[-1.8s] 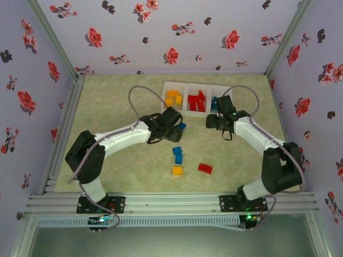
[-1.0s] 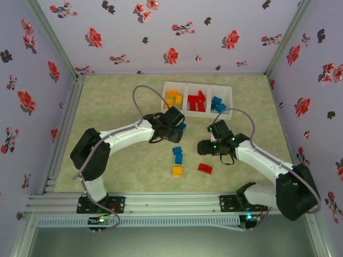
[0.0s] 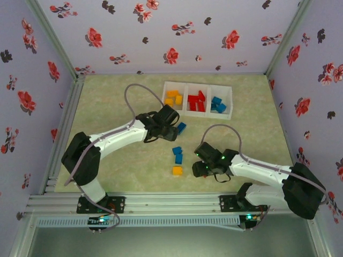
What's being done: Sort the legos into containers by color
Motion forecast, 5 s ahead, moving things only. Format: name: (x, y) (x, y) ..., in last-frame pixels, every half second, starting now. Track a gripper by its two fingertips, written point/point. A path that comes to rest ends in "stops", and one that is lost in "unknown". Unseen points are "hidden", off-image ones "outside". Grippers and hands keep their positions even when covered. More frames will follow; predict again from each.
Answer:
robot's left gripper: (162, 129)/(173, 133) (160, 129)/(171, 133) (157, 131)/(168, 134) (153, 134)/(165, 137) (152, 138)/(165, 140) (156, 153)/(169, 154) (170, 167)/(183, 169) (171, 168)/(184, 171) (172, 168)/(181, 170) (161, 155)/(170, 156) (155, 122)/(163, 123)
robot's right gripper: (197, 171)/(207, 168) (201, 165)/(206, 164) (203, 111)/(208, 111) (191, 90)/(202, 90) (194, 97)/(206, 98) (193, 108)/(206, 108) (194, 118)/(207, 118) (195, 124)/(209, 124) (198, 125)/(212, 126) (200, 127)/(214, 127) (200, 131)/(215, 132)

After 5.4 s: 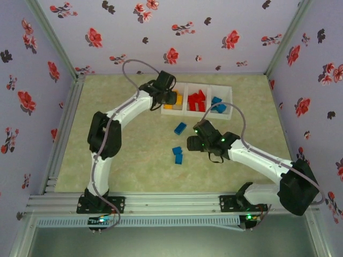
small blue lego brick: (178, 159) (178, 159) hidden hidden hidden hidden hidden hidden hidden hidden (216, 94)
robot's left gripper: (165, 97)/(172, 98) (164, 91)/(176, 92) (149, 104)/(162, 104) (144, 112)/(157, 110) (144, 112)/(157, 111) (144, 112)/(157, 111) (144, 111)/(157, 111) (152, 119)/(165, 125) (155, 132)/(166, 140) (152, 144)/(162, 152) (153, 145)/(163, 152)
robot's right gripper: (191, 143)/(206, 142) (183, 149)/(197, 148) (175, 156)/(190, 155) (173, 156)/(187, 155) (175, 156)/(184, 156) (183, 153)/(189, 152) (213, 114)/(219, 115) (218, 97)/(225, 99) (211, 104)/(223, 105) (186, 135)/(199, 132) (174, 147)/(188, 143)

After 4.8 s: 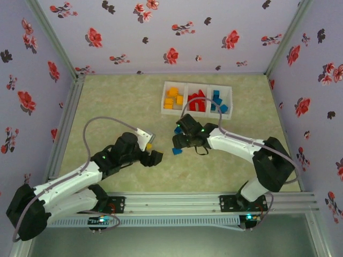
small blue lego brick: (177, 150) hidden hidden hidden hidden hidden hidden hidden hidden (219, 101) (219, 101)
robot's left gripper: (152, 146)/(163, 153) (153, 145)/(163, 152) (153, 145)/(163, 152) (153, 145)/(163, 152) (153, 128)/(165, 135) (153, 129)/(165, 136) (153, 129)/(165, 137) stops
robot's right gripper: (178, 142)/(191, 138) (173, 150)/(185, 147) (174, 151)/(184, 148) (176, 148)/(183, 146) (199, 119)/(206, 118) (217, 97)/(224, 98) (217, 99)/(229, 100) (193, 115)/(206, 116) (178, 126)/(190, 127) (172, 126)/(183, 127) (172, 126)/(181, 126)

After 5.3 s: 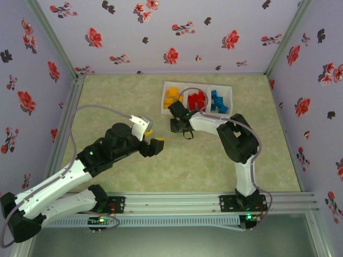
robot's left gripper: (153, 131)/(164, 139) (153, 131)/(165, 140) (155, 132)/(166, 141) (156, 132)/(168, 141) (155, 129)/(167, 138) (146, 108)/(163, 115) (125, 89)/(148, 95) (86, 107)/(108, 104) (81, 136)/(98, 127) (89, 127)/(106, 123) (94, 118)/(112, 116)
robot's right gripper: (175, 127)/(180, 127) (179, 119)/(185, 119) (210, 103)/(215, 103) (221, 92)/(227, 93) (218, 95)/(232, 97) (216, 91)/(234, 94) (217, 93)/(236, 95) (225, 104)/(245, 107) (227, 110)/(246, 114) (227, 114)/(246, 118) (230, 117)/(249, 120)

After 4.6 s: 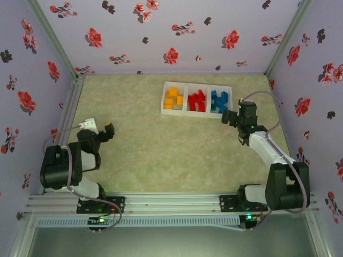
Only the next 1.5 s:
robot's left gripper: (91, 127)/(109, 123) (94, 118)/(112, 116) stops
robot's right gripper: (228, 114)/(247, 118) (230, 118)/(249, 121) stops

